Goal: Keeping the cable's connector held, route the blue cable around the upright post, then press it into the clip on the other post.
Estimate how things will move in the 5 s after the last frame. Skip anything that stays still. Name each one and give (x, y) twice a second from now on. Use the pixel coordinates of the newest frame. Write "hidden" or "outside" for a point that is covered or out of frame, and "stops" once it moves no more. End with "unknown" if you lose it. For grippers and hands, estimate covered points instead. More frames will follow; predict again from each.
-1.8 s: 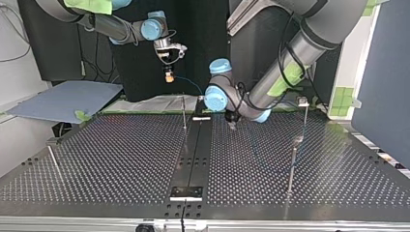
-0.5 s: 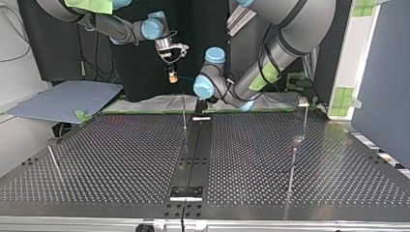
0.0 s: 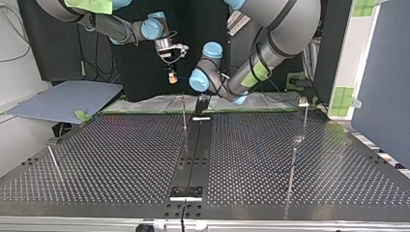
thin blue cable with connector: (238, 122) (236, 121) (234, 120) (232, 117) (229, 114) (227, 111) (224, 108) (220, 106) (217, 106) (213, 107) (210, 109)
robot's left gripper: (205, 94) (197, 89) (198, 92) (199, 93) (198, 97) (199, 98) (197, 100) (193, 101) (194, 102) (193, 103) (193, 109)
robot's right gripper: (173, 78) (173, 78) (174, 78) (172, 79) (169, 81) (167, 85) (165, 88) (164, 93) (159, 96) (156, 99) (150, 106)

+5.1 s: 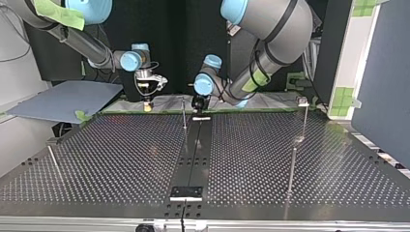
thin blue cable with connector: (209, 109) (206, 109) (204, 109) (203, 109) (202, 108) (202, 108) (201, 105) (200, 102) (199, 100) stops
robot's left gripper: (194, 110) (197, 112) (208, 114) (209, 114) (213, 115) (209, 111) (205, 109) (201, 103) (200, 101) (188, 95) (173, 82)
robot's right gripper: (149, 106) (140, 108) (134, 109) stops

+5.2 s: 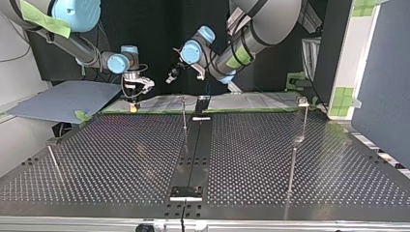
robot's left gripper: (169, 77) (175, 77) (182, 84) (187, 93) (192, 95) (193, 95) (192, 95) (190, 93) (186, 89) (194, 85) (202, 78)

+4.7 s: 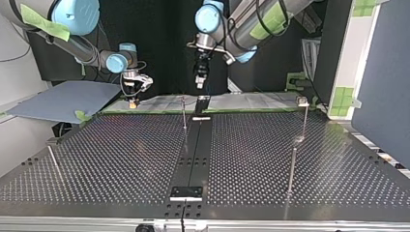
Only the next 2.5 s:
robot's left gripper: (198, 83) (205, 75) (214, 67) stops

